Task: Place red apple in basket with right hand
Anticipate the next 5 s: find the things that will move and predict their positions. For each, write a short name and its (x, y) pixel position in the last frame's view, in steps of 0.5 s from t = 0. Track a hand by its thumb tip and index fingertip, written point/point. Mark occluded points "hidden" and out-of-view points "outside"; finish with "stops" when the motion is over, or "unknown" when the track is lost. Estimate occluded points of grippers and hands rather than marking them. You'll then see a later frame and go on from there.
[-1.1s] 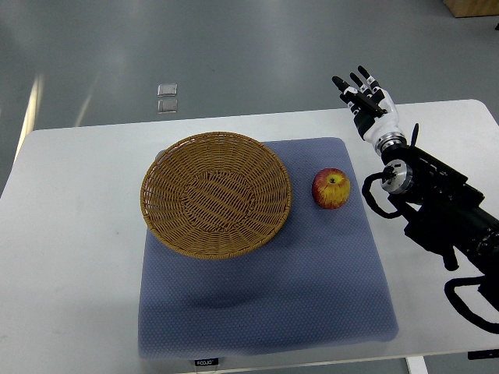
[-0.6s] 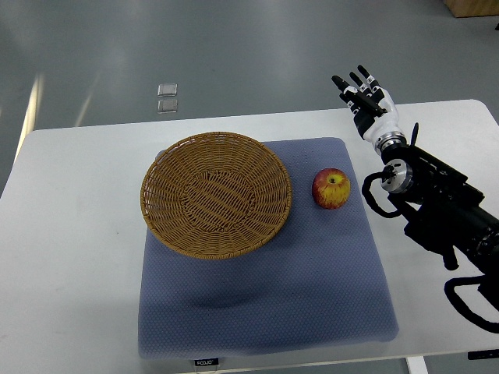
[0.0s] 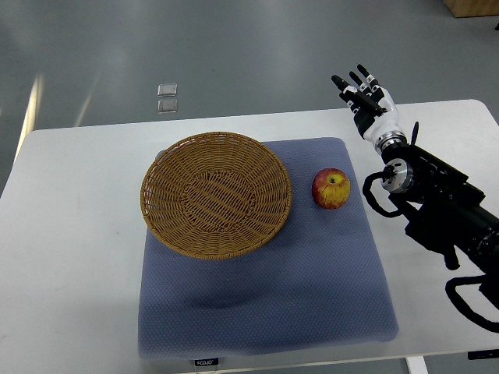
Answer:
red apple: (331, 189) (331, 189) (331, 189) (331, 189) (331, 189) (331, 189) (332, 189) (333, 188) (319, 166) (281, 144) (248, 176)
white and black robot right hand: (334, 78)/(359, 66) (339, 99)/(349, 60) (340, 140)/(320, 91) (349, 181)/(308, 139) (352, 199)/(308, 162) (347, 206)/(301, 171) (346, 209)/(304, 180) (344, 204)/(310, 182) (329, 182)/(296, 161) (293, 160)/(257, 139) (260, 192)/(224, 174)

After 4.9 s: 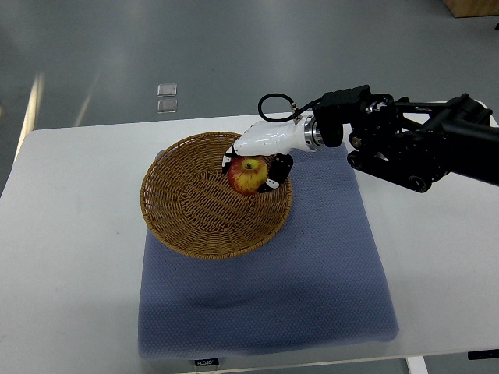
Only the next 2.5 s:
red apple: (248, 175) (248, 184) (243, 191) stops
white and black robot right hand: (260, 190)/(224, 172) (260, 200)/(224, 181) (260, 200)/(218, 176) (267, 165)/(237, 129) (277, 123)/(263, 74) (282, 97)/(279, 40)

